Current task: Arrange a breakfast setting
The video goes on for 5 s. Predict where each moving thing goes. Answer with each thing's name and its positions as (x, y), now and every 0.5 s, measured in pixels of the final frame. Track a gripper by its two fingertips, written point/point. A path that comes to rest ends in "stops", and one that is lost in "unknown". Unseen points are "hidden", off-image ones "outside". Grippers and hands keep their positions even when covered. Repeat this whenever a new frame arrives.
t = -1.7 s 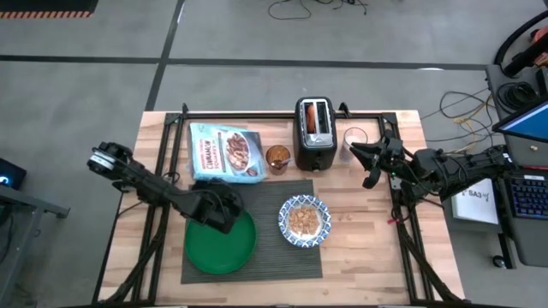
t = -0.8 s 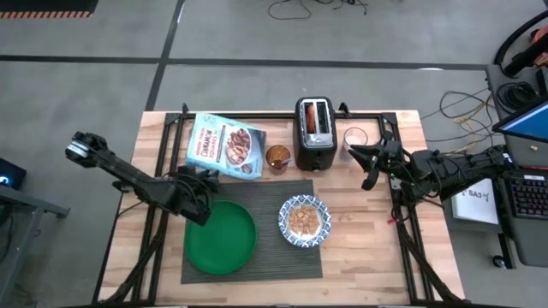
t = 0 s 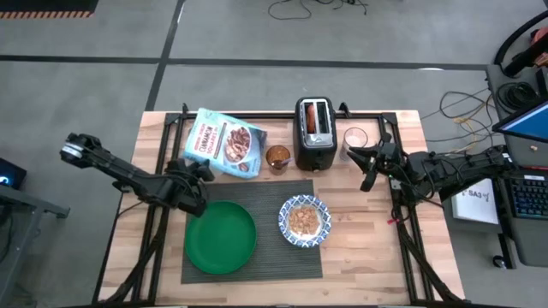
blue cinnamon cereal bag: (224, 144) (233, 141) (246, 139) (257, 143) (264, 148) (268, 156) stops
robot's left gripper: (201, 161)/(209, 160) (208, 158)/(208, 158) (228, 154)/(228, 154) (232, 162)/(235, 163) (224, 161)/(234, 167) (214, 155)/(225, 162) (226, 161)/(234, 169) (238, 178)/(247, 190) (215, 155)/(226, 165) (209, 153)/(219, 162) (209, 152)/(220, 161)
robot's right gripper: (342, 155)/(343, 151) (342, 155)/(343, 151) (342, 155)/(343, 151) (342, 156)/(343, 153) (342, 156)/(343, 153) (342, 155)/(343, 152) (338, 152)/(340, 149) (328, 145)/(331, 142) (325, 111)/(328, 109) (308, 109)/(315, 106) (310, 111)/(317, 108)

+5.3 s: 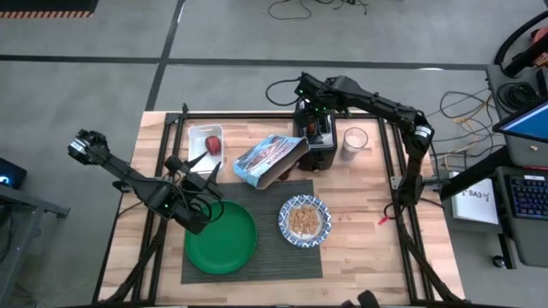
bagel half: (310, 119) (310, 119) (313, 113) (310, 102) (282, 163) (260, 214) (251, 222) (241, 230) (239, 235) (237, 241) (235, 245)
robot's left gripper: (209, 152)/(220, 161) (208, 151)/(220, 160) (208, 151)/(220, 160) (208, 151)/(220, 160) (209, 154)/(220, 164) (207, 173)/(216, 185) (209, 180)/(218, 193) (210, 181)/(219, 195) (210, 182)/(219, 195) (214, 179)/(223, 190) (215, 140)/(223, 143)
robot's right gripper: (311, 115)/(317, 112) (309, 112)/(312, 111) (315, 106)/(315, 105) (317, 97)/(317, 97) (288, 157)/(288, 156) (265, 242)/(265, 242) (246, 248)/(246, 247) (244, 239)/(243, 238) (255, 232)/(254, 227) (308, 200)/(310, 195) (328, 182)/(330, 176)

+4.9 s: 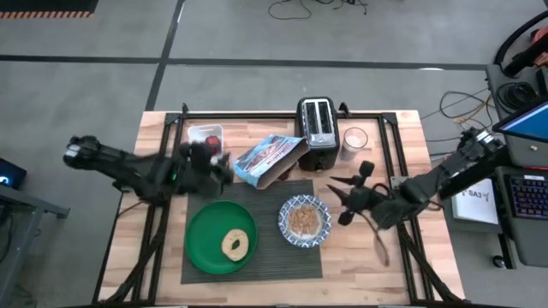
red apple: (212, 145) (212, 145) (212, 145) (212, 145) (212, 145) (212, 145) (212, 143) (211, 167) (210, 198) hidden hidden
robot's left gripper: (221, 147)/(230, 152) (199, 127)/(202, 127) (203, 135)/(213, 137) (205, 139)/(218, 142) (204, 141)/(217, 145) (207, 143)/(218, 146) (207, 141)/(214, 143) (204, 129)/(211, 132) (213, 170)/(217, 177) (200, 217)/(202, 225) (205, 220)/(207, 229)
robot's right gripper: (327, 183)/(330, 177) (335, 171)/(337, 164) stops

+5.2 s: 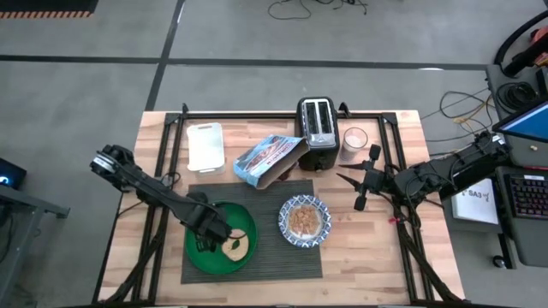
blue cinnamon cereal bag: (270, 160) (270, 160) (270, 160) (270, 160) (270, 160) (269, 160) (264, 158) (264, 157) (263, 156) (262, 155) (259, 153)
robot's left gripper: (204, 220)/(206, 228) (201, 213)/(203, 225) (206, 200)/(209, 215) (225, 172)/(232, 187) (207, 148)/(219, 160) stops
robot's right gripper: (338, 172)/(339, 165) (337, 172)/(339, 166) (337, 172)/(339, 166) (319, 178)/(320, 172) (305, 171)/(306, 164) (298, 168)/(296, 160) (299, 164)/(295, 158) (298, 164)/(296, 159) (295, 165)/(294, 163) (293, 162)/(293, 162) (294, 159)/(294, 159)

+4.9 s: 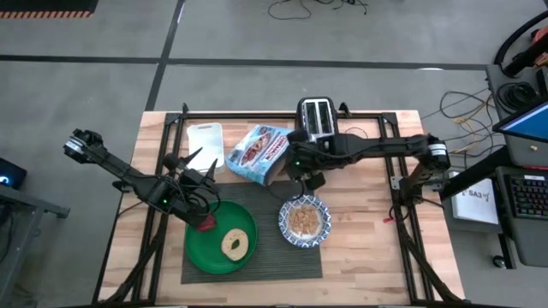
blue cinnamon cereal bag: (260, 154) (256, 148) (253, 136) (255, 148) (260, 157) stops
metal utensil: hidden hidden hidden hidden hidden (284, 198) (278, 202) (274, 204) (269, 206) stops
robot's right gripper: (294, 159)/(294, 158) (292, 154)/(292, 154) (285, 141)/(285, 140) (284, 157)/(284, 156) (293, 177)/(293, 176) (289, 199)/(289, 198) (283, 204)/(284, 203) (281, 208)/(281, 207) (279, 211)/(279, 207) stops

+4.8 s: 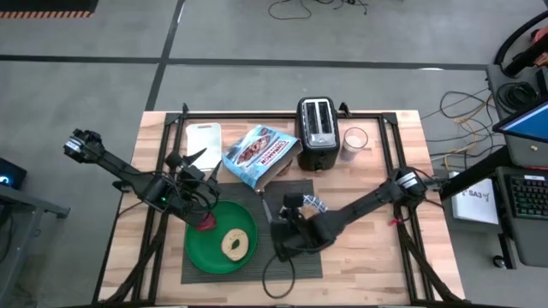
robot's right gripper: (278, 218)/(278, 213) (279, 202)/(280, 197) (257, 210)/(260, 206) (259, 208)/(262, 204) (260, 205)/(263, 201) (261, 205)/(264, 201) (264, 205)/(268, 202) (265, 204)/(265, 204) (264, 210)/(264, 210) (263, 208)/(266, 205) (262, 207)/(266, 203)

